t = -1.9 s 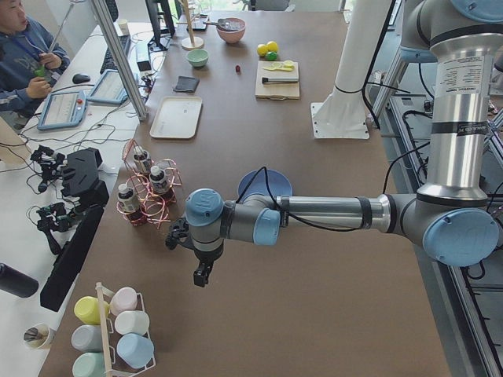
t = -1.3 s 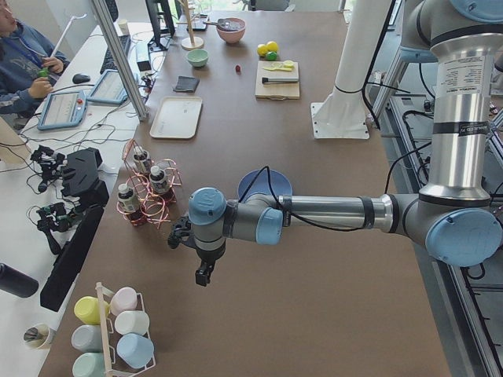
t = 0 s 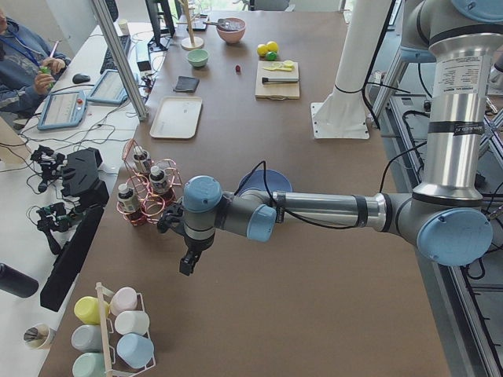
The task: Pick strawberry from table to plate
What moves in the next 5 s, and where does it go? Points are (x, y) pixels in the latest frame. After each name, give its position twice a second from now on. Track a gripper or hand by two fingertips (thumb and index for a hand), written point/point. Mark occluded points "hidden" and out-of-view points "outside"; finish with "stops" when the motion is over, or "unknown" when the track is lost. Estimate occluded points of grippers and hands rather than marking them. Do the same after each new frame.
blue plate: (265, 188) (265, 188) (265, 188) (265, 188) (265, 188) (265, 188) (263, 185) (254, 170) (244, 154) (240, 135) (239, 115)
robot's left gripper: (189, 271)/(205, 246) (181, 256)/(197, 232) (188, 225)/(200, 203) (213, 216)/(221, 195) (232, 219)/(238, 199) (242, 220)/(248, 204) (248, 213)/(251, 206) (248, 205)/(249, 204) (232, 173)/(233, 172) (228, 144)/(228, 143) (236, 131)/(236, 131)
robot's right gripper: (252, 12)/(252, 5) (245, 10)/(243, 3) (240, 11)/(239, 6) (240, 17)/(240, 11) (240, 21)/(240, 14) stops

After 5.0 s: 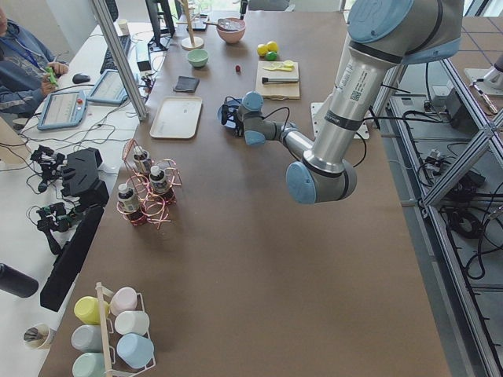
hand on the left: (49, 76)/(56, 84) (49, 76)/(56, 84) (42, 66)/(47, 71) (20, 35)/(19, 33) (6, 16)/(2, 10) stops
robot's left gripper: (236, 131)/(236, 131) (233, 132)/(233, 131) (229, 138)/(230, 126) (217, 150)/(220, 132) (195, 183)/(204, 165) (181, 223)/(195, 202) (189, 243)/(201, 219) (190, 240)/(202, 215) stops
robot's right gripper: (241, 21)/(240, 15) (241, 21)/(240, 15) (240, 22)/(240, 15) (236, 33)/(236, 26) (232, 52)/(234, 45) (231, 61)/(233, 54) (234, 67)/(236, 59) (236, 72)/(238, 64) (234, 74)/(236, 67) stops

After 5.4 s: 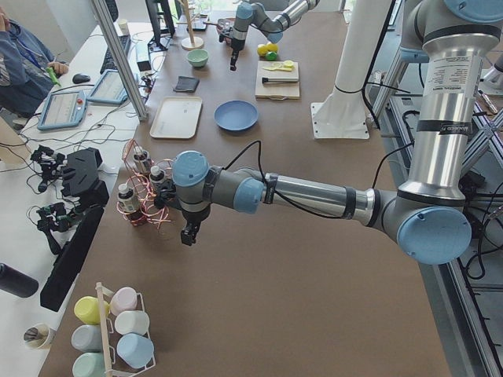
red strawberry: (233, 69) (235, 87) (236, 104) (239, 113) stops
hand on the left: (5, 17)/(2, 11) (5, 17)/(2, 11) (5, 17)/(2, 11) (5, 17)/(2, 11) (5, 17)/(2, 11) (5, 17)/(2, 11) (6, 17)/(3, 10) (8, 17)/(4, 10) (10, 17)/(7, 9) (13, 16)/(9, 8) (16, 16)/(12, 7)
robot's left gripper: (192, 241)/(205, 217) (193, 243)/(205, 219) (196, 242)/(207, 217) (198, 241)/(210, 216) (198, 241)/(210, 217) (199, 242)/(210, 217) (199, 242)/(210, 217) (199, 242)/(210, 217) (200, 243)/(211, 218) (204, 249)/(214, 224) (206, 253)/(216, 228)
robot's right gripper: (231, 71)/(232, 68) (227, 83)/(229, 81) (231, 106)/(234, 104) (235, 116)/(238, 114) (236, 118)/(238, 115) (235, 117)/(237, 115) (235, 117)/(237, 114) (232, 116)/(238, 110) (221, 95)/(228, 87) (216, 55)/(220, 46) (223, 23)/(222, 13)

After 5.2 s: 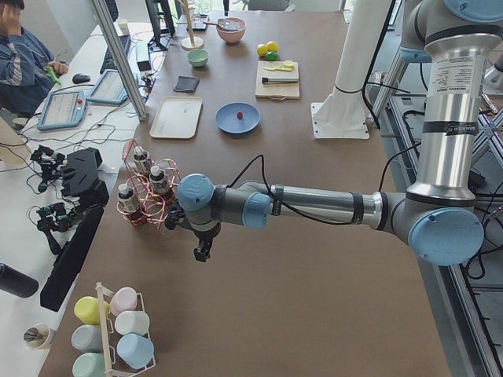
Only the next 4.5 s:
hand on the left: (17, 16)/(13, 6) (15, 17)/(13, 8) (13, 19)/(14, 9) (14, 18)/(14, 9) (16, 18)/(14, 9) (18, 18)/(16, 12) (22, 23)/(28, 26) (19, 22)/(26, 26) (15, 21)/(22, 23) (11, 20)/(19, 21)
robot's left gripper: (207, 256)/(217, 231) (207, 262)/(218, 236) (208, 268)/(220, 241) (210, 271)/(221, 244) (212, 274)/(223, 247) (216, 278)/(226, 250) stops
robot's right gripper: (226, 17)/(225, 7) (240, 7)/outside (247, 11)/(245, 4) (248, 10)/(245, 3) stops

